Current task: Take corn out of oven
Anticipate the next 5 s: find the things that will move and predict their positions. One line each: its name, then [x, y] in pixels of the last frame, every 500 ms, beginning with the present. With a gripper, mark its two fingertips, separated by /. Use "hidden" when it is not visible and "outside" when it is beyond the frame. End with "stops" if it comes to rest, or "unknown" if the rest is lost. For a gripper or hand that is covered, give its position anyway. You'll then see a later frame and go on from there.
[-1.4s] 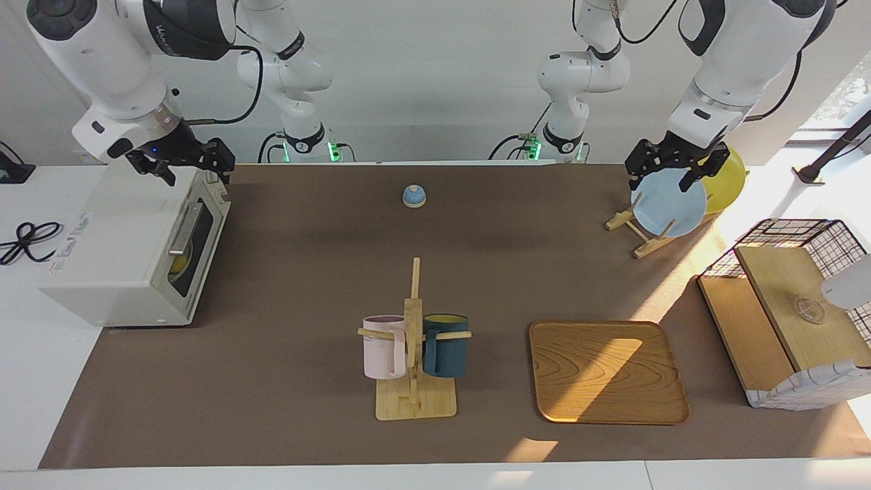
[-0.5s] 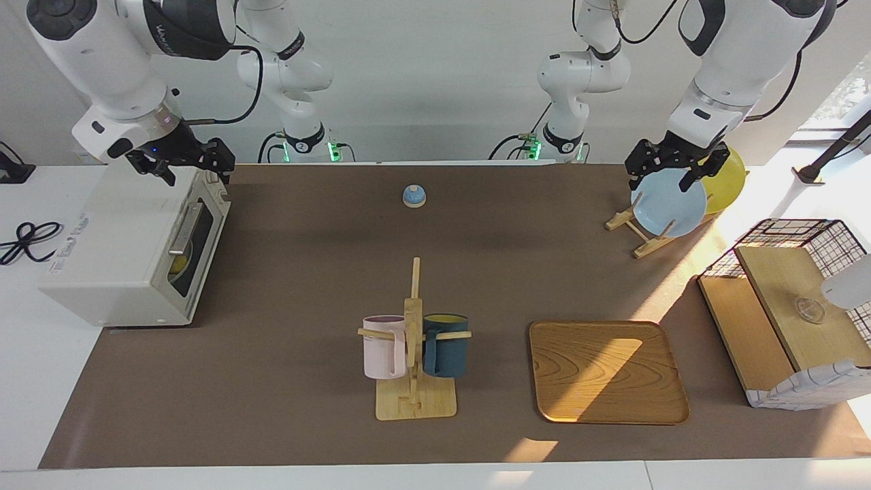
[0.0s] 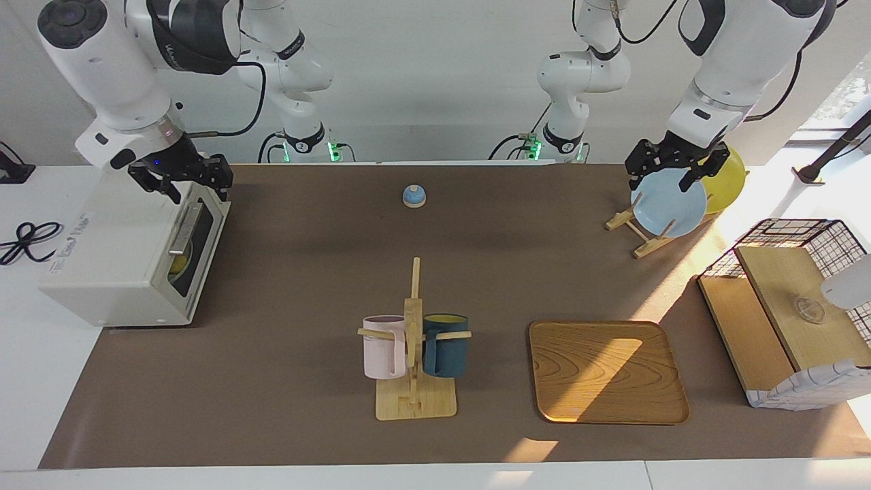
oven door with glass window: [195, 253] [195, 253] [195, 253] [195, 253] [195, 253] [201, 253] [217, 256] [234, 264] stops
robot's right gripper: [178, 199]/[223, 197] [196, 216]/[200, 216] [192, 231]/[192, 231] [181, 234]/[181, 234] [182, 235]/[182, 235] [204, 239]/[204, 239] [254, 259]/[255, 259] [276, 280]/[277, 280] [278, 284]/[278, 284] [264, 272]/[278, 269] [220, 248]/[248, 245]

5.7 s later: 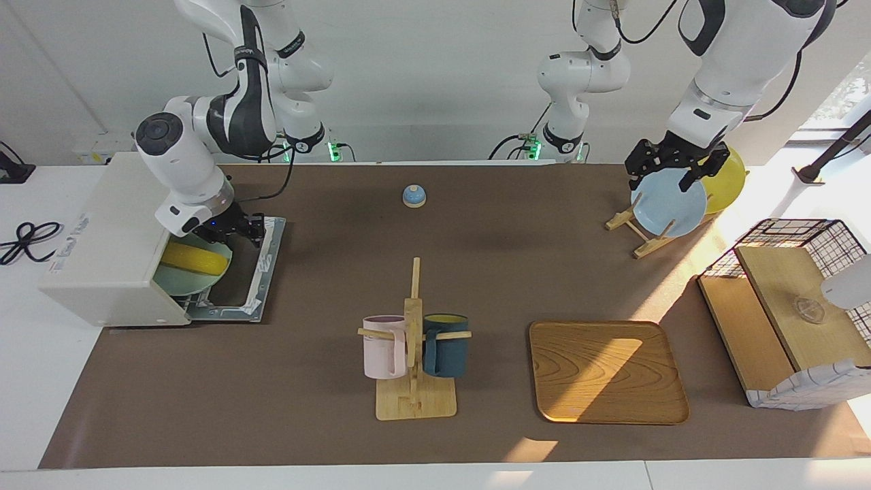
light green plate: [191, 263] [191, 263] [191, 263] [197, 262] [226, 260] [297, 258] [368, 256] [411, 263] [416, 268] stops
yellow corn cob: [191, 257] [191, 257] [191, 257] [197, 256] [223, 257] [287, 262] [361, 260] [404, 267] [414, 270] stops
robot's left gripper: [636, 187]/[683, 187] [636, 187]/[683, 187] [636, 187]/[683, 187] [636, 187]/[683, 187] [636, 187]/[683, 187] [636, 187]/[683, 187] [636, 187]/[683, 187] [635, 187]/[681, 188] [634, 187]/[681, 188] [592, 194]/[633, 187] [502, 214]/[537, 203]
robot's right gripper: [226, 246]/[249, 244] [226, 247]/[240, 245] [228, 249]/[242, 247] [231, 246]/[233, 246] [264, 244]/[265, 243] [329, 246]/[330, 246] [412, 247]/[413, 247] [452, 260]/[453, 260] [438, 263]/[453, 264] [336, 265]/[345, 266] [296, 272]/[296, 272]

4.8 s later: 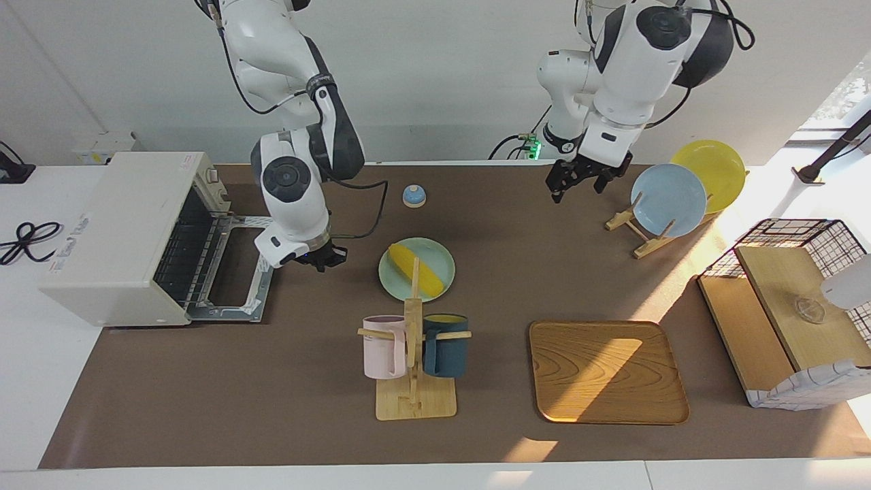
oven door with glass window: [238, 268] [238, 268] [238, 268] [238, 268] [223, 257] [199, 254] stops
yellow corn cob: [416, 271] [416, 271] [416, 271] [416, 271] [416, 271] [416, 271] [429, 276] [471, 278] [575, 315] [603, 360] [603, 372]
robot's left gripper: [533, 207]/[569, 196] [437, 239]/[467, 225] [401, 273]/[424, 252] [406, 284]/[427, 261] [411, 287]/[430, 263] [415, 285]/[426, 271] [426, 291]/[438, 277] [513, 304]/[530, 293] [588, 335]/[607, 328] [598, 374]/[619, 370] [595, 382]/[617, 381]
robot's right gripper: [309, 272]/[310, 272] [282, 273]/[282, 273] [279, 273]/[279, 273] [276, 272]/[276, 272] [238, 243]/[238, 243] [187, 228]/[187, 228] [177, 227]/[187, 226] [151, 202]/[200, 199] [155, 183]/[207, 179] stops

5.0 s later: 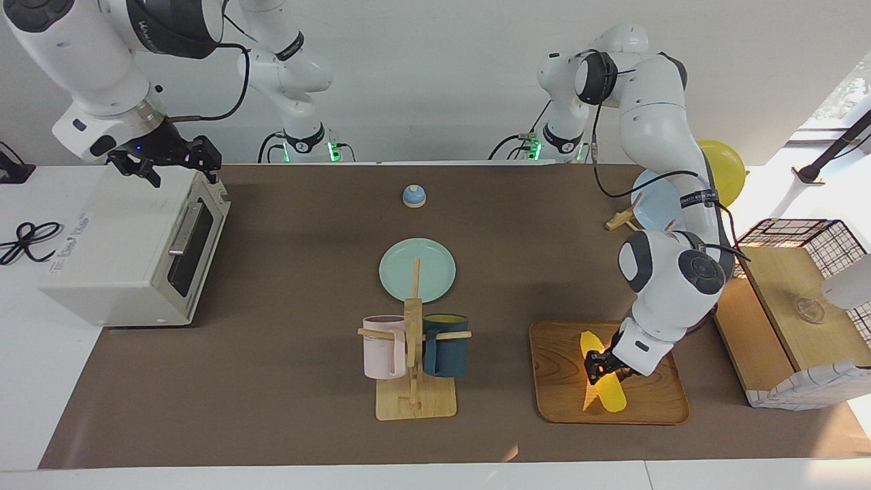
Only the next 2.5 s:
robot's left gripper: [595, 382]/[617, 381] [597, 376]/[636, 374] [621, 328]/[662, 327] [646, 229]/[693, 227] [638, 183]/[684, 181] [629, 187]/[672, 185]

